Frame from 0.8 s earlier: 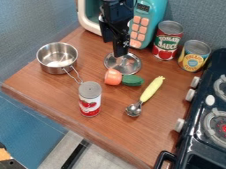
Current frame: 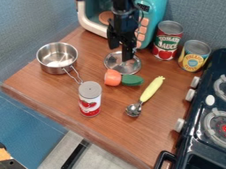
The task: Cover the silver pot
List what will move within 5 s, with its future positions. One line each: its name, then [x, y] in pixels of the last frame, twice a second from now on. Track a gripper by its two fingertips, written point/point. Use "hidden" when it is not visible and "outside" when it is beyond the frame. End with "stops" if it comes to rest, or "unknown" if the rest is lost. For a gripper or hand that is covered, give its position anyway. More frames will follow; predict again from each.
silver pot lid: [123, 63] [123, 63] [124, 64] [123, 65] [125, 58] [105, 47] [71, 36] [53, 42] [55, 52] [59, 55] [60, 55]
black robot gripper: [114, 48]/[127, 60] [115, 54]/[129, 65] [119, 61]/[127, 66] [119, 64]/[125, 67] [122, 56]/[127, 58] [103, 45]/[107, 48] [69, 35]/[73, 37] [51, 40]/[55, 43] [52, 51]/[56, 53] [56, 54]/[60, 57] [53, 55]/[64, 59]

